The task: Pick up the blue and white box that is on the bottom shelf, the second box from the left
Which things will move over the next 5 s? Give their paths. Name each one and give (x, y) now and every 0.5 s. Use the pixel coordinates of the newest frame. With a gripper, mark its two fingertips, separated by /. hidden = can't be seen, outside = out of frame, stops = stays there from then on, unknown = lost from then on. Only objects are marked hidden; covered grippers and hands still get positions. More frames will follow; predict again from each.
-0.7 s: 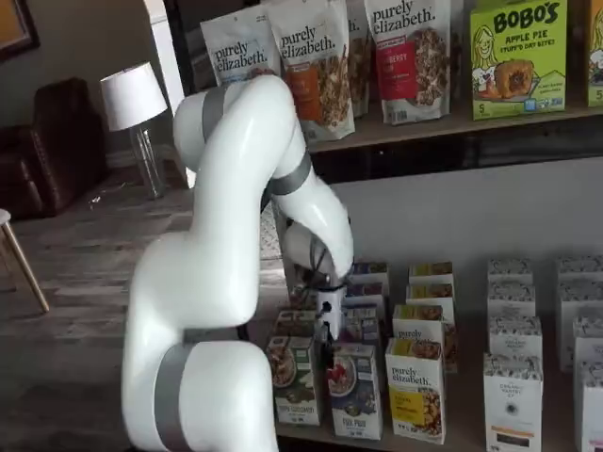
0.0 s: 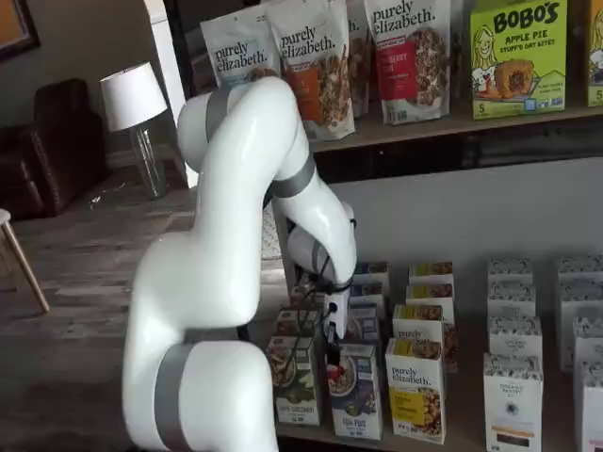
gripper: (334, 361)/(340, 331) (336, 362)/(343, 333) (339, 362)/(345, 333) (342, 363)/(348, 335) (344, 368)/(350, 341) (346, 373)/(352, 347) (348, 376)/(354, 350) (349, 376)/(354, 355) (350, 375)/(354, 357) (350, 375)/(353, 359) (349, 375)/(352, 362)

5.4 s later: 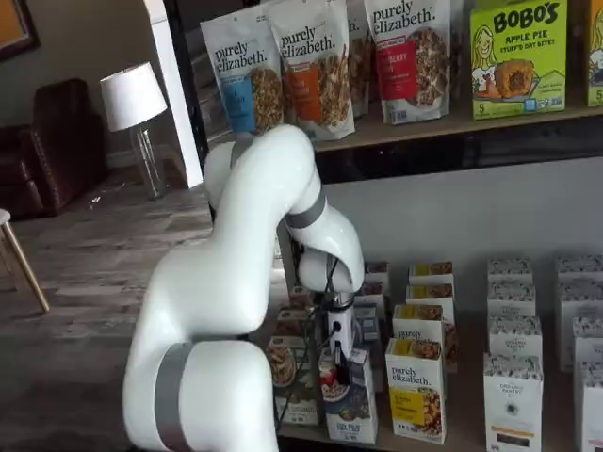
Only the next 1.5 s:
blue and white Flax Plus box: (350, 395) (337, 400) (325, 405) (318, 408)
gripper: (344, 377)/(347, 363) (334, 382)/(338, 367) (320, 390)/(325, 374) (303, 388)/(308, 371)

